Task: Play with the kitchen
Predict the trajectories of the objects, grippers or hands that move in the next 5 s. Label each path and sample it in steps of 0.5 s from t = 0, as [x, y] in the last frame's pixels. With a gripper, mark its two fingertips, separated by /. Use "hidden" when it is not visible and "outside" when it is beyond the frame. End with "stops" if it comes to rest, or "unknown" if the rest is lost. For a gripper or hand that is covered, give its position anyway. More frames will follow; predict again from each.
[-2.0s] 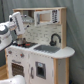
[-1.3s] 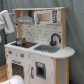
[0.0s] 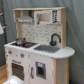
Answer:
gripper: [3, 15]/[6, 24] outside/[3, 25] outside/[1, 25] outside outside outside outside/[3, 33] [6, 21]/[10, 32] [12, 18]/[17, 29] [17, 15]/[22, 26] [23, 13]/[27, 24]

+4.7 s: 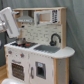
gripper: [19, 14]/[23, 26] [24, 12]/[29, 24] [30, 14]/[34, 25] [36, 16]/[39, 28] [42, 18]/[45, 29] [45, 19]/[47, 30] [47, 18]/[49, 28] [47, 14]/[49, 25] [48, 12]/[49, 22] [45, 12]/[47, 22] [41, 13]/[43, 22]

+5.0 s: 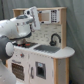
white toy microwave door: [46, 17] [46, 17] [46, 16] [46, 16] [47, 16] [47, 16] stops
gripper: [41, 13]/[43, 22] [41, 13]/[42, 22] [40, 13]/[42, 21] [38, 12]/[40, 20] [39, 12]/[41, 20] [32, 10]/[34, 18] [35, 14]/[37, 22] [29, 16]/[32, 24] [22, 17]/[26, 24] [16, 17]/[20, 24] [9, 20]/[14, 26]

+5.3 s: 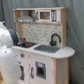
gripper: [5, 22]/[10, 28] outside/[6, 32] outside/[4, 37] outside/[5, 42] outside/[3, 46] outside outside outside outside outside outside

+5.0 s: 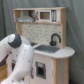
gripper: outside outside [1, 47]/[4, 54] [5, 50]/[8, 57] [6, 51]/[9, 57] [9, 50]/[11, 57] [9, 49]/[11, 56] [10, 51]/[11, 54] [10, 52]/[10, 52] stops

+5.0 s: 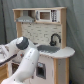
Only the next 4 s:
gripper: [10, 51]/[10, 51] [10, 51]/[10, 51] [10, 51]/[10, 51] [10, 51]/[10, 51] [10, 51]/[10, 51] [10, 51]/[10, 51] [7, 51]/[12, 52] [5, 50]/[10, 52] outside/[5, 53]

